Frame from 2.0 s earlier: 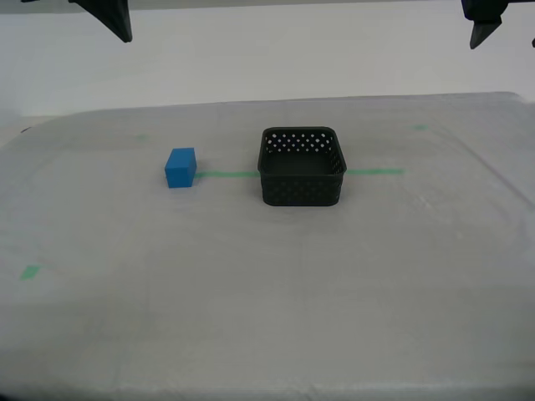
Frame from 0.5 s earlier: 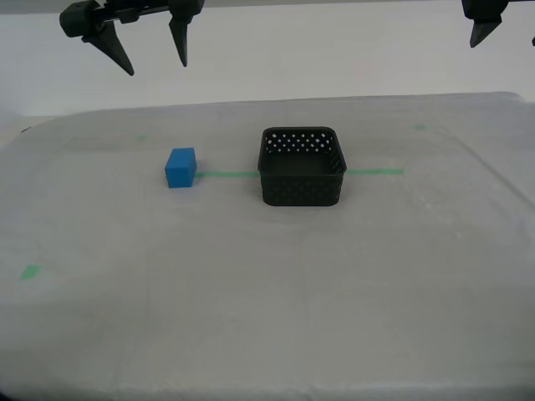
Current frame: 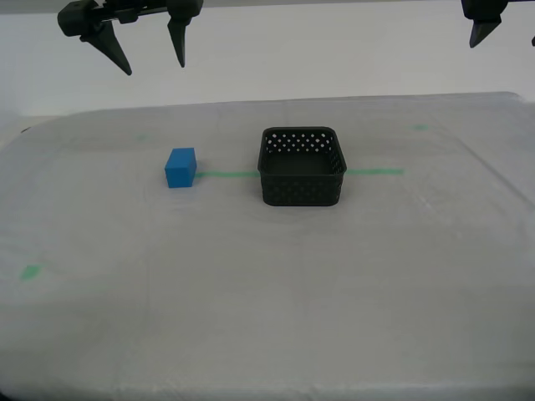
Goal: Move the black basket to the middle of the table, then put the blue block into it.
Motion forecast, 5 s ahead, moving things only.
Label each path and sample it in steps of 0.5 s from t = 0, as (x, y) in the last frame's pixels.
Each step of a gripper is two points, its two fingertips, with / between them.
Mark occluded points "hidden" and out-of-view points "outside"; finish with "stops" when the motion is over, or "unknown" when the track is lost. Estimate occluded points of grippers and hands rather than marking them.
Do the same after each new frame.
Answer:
left gripper: (130, 74)/(183, 67) (130, 77)/(184, 71) (139, 91)/(192, 86) (148, 112)/(198, 108) (157, 139)/(205, 134) (161, 154)/(208, 150) (163, 162)/(208, 158) (164, 170)/(207, 166) (164, 172)/(203, 170) (164, 172)/(196, 171) (163, 171)/(189, 172)

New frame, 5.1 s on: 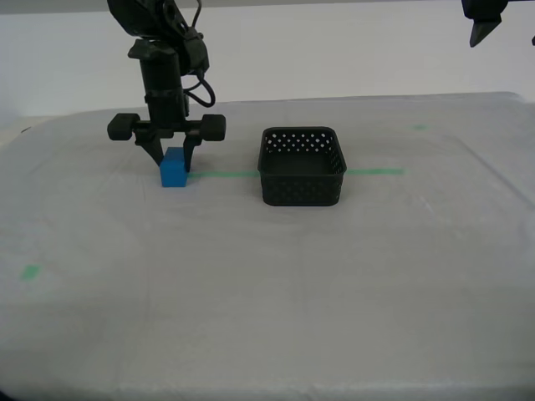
blue block: (174, 167) (195, 134) (237, 117) (270, 112) (276, 109) (280, 104) (291, 119) (292, 124) (293, 116) (300, 132) (308, 154)
left gripper: (163, 170)/(187, 172) (184, 139)/(210, 139) (226, 125)/(252, 121) (257, 122)/(284, 116) (264, 119)/(292, 112) (268, 114)/(296, 107) (278, 129)/(306, 123) (279, 133)/(307, 127) (280, 123)/(309, 117) (272, 118)/(309, 113) (262, 114)/(309, 111)

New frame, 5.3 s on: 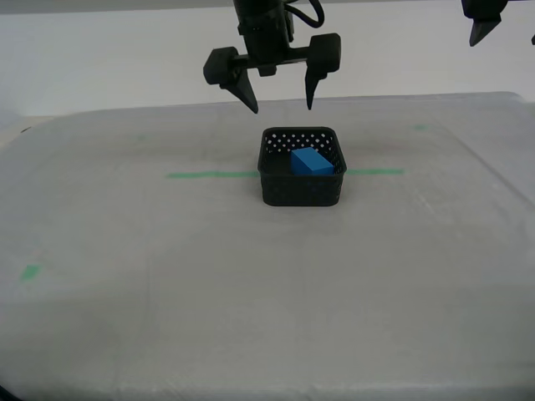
left gripper: (257, 113)/(309, 109) (230, 96)/(283, 95) (184, 78)/(238, 76) (126, 71)/(184, 67) (103, 57)/(162, 56) (105, 53)/(163, 51) (101, 51)/(160, 51) stops

